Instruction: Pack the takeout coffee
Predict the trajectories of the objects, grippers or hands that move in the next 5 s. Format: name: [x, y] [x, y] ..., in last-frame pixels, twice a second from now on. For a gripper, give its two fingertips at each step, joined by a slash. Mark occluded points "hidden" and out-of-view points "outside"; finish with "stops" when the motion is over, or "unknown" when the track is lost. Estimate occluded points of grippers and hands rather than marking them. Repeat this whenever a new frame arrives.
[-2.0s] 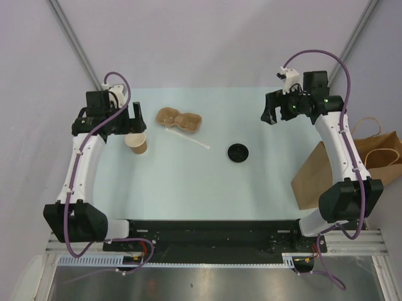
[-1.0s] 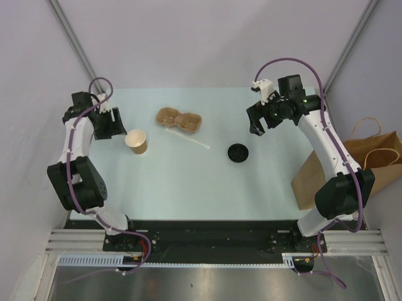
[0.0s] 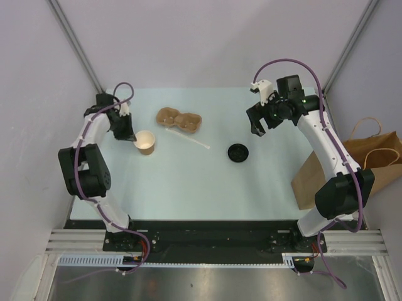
brown paper cup: [144, 142] [192, 169] [204, 175] stops
black cup lid: [238, 152] [238, 152] [238, 152] [238, 152] [238, 152] [238, 152] [238, 152] [238, 152] [236, 149] [220, 112] [208, 119]
robot's left gripper: [136, 140]/[136, 140] [187, 161]/[187, 161] [198, 167]/[198, 167] [197, 164]/[200, 166] [192, 139]/[205, 150] [158, 130]/[175, 141] [160, 136]/[177, 145] [162, 133]/[178, 142] [162, 131]/[178, 142] [170, 109]/[184, 129] [178, 118]/[189, 139]
robot's right gripper: [252, 131]/[268, 119] [252, 135]/[267, 123] [253, 139]/[268, 128] [252, 140]/[266, 130] [245, 144]/[258, 132] [236, 155]/[247, 143] [240, 156]/[249, 147] [244, 152]/[250, 147] [242, 147]/[242, 147] [217, 115]/[217, 115] [204, 126]/[204, 126]

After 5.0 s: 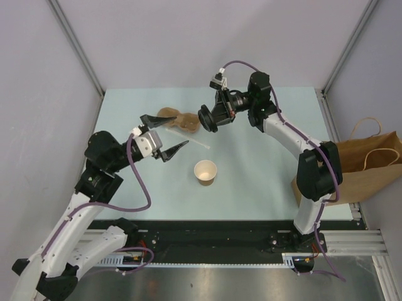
black cup lid: [208, 119] [211, 119] [207, 126] [206, 130] [207, 131] [208, 131] [207, 131] [205, 132] [195, 127] [195, 131] [199, 134]
robot's left gripper: [178, 118]/[189, 139] [186, 120]/[190, 129] [192, 126]/[194, 133] [195, 127]/[195, 132] [196, 127]/[196, 130] [198, 128]/[198, 128] [199, 131]/[199, 131] [196, 130]/[196, 130] [185, 128]/[185, 128] [184, 133]/[184, 133] [189, 135]/[189, 135]
robot's right gripper: [204, 126]/[204, 126] [206, 122]/[206, 122] [200, 130]/[200, 130] [197, 134]/[197, 134] [198, 134]/[198, 134] [199, 135]/[199, 135] [208, 125]/[201, 126] [232, 74]/[242, 69] [224, 121]/[238, 101] [208, 137]/[218, 123] [196, 140]/[204, 132]

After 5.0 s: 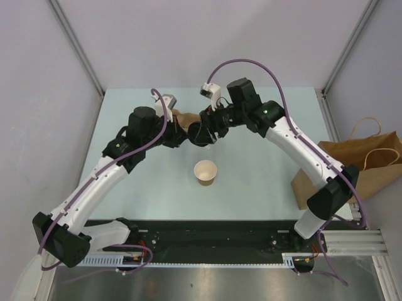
black cup lid: [199, 134] [204, 128] [203, 127] [204, 129] [205, 131] [204, 150] [205, 163] [204, 167] stops
robot's left gripper: [189, 135]/[189, 135] [181, 132]/[190, 133] [186, 129]/[190, 130] [191, 130]/[193, 131] [194, 131]/[194, 131] [194, 148]/[194, 148] [196, 161]/[196, 161] [197, 163]/[197, 163] stops
robot's right gripper: [196, 140]/[204, 132] [201, 130]/[203, 129] [203, 128]/[204, 128] [203, 129]/[204, 130] [203, 131]/[204, 131] [219, 128]/[226, 126] [220, 153]/[230, 151] [221, 156]/[228, 155] [221, 155]/[226, 154] [220, 158]/[222, 158] [211, 163]/[211, 163]

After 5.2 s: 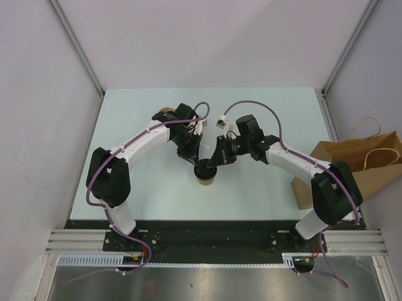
robot's left gripper: [198, 165]/[198, 165] [198, 165]/[198, 165] [194, 160]/[201, 160] [205, 162]/[205, 162] [204, 171]/[204, 171] [203, 171]/[203, 171] [202, 170]/[202, 170] [202, 164]/[202, 164] [205, 170]/[205, 170] [205, 174]/[205, 174] [205, 173]/[205, 173]
robot's right gripper: [208, 166]/[208, 166] [206, 170]/[206, 170] [206, 170]/[206, 170] [207, 170]/[207, 170] [207, 170]/[207, 170] [207, 170]/[207, 170] [207, 169]/[207, 169] [211, 170]/[211, 170] [208, 178]/[208, 178] [211, 175]/[211, 175] [207, 170]/[207, 170]

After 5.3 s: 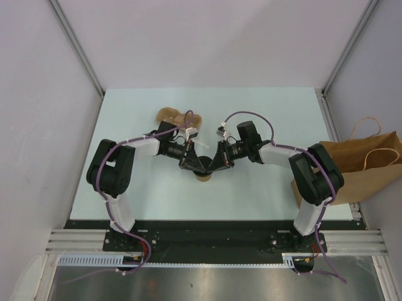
robot's left gripper: [204, 171]/[204, 171] [204, 170]/[204, 170] [206, 156]/[206, 156] [202, 160]/[202, 160] [201, 162]/[201, 162] stops
robot's right gripper: [208, 170]/[208, 170] [209, 170]/[209, 170] [209, 169]/[209, 169] [209, 169]/[209, 169] [209, 167]/[209, 167] [205, 152]/[205, 152] [205, 163]/[205, 163] [206, 156]/[206, 156] [206, 168]/[206, 168] [213, 173]/[213, 173] [216, 169]/[216, 169]

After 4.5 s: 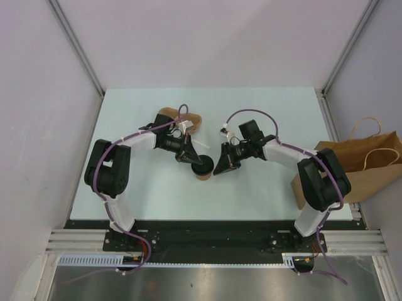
robot's right gripper: [214, 173]/[214, 173] [215, 168]/[216, 169] [212, 169]/[214, 169] [211, 169]/[213, 170] [212, 170]/[213, 170] [212, 171]/[213, 171] [213, 168]/[213, 168] [214, 160]/[214, 160] [211, 165]/[211, 165] [212, 162]/[212, 162] [210, 162]/[210, 162]

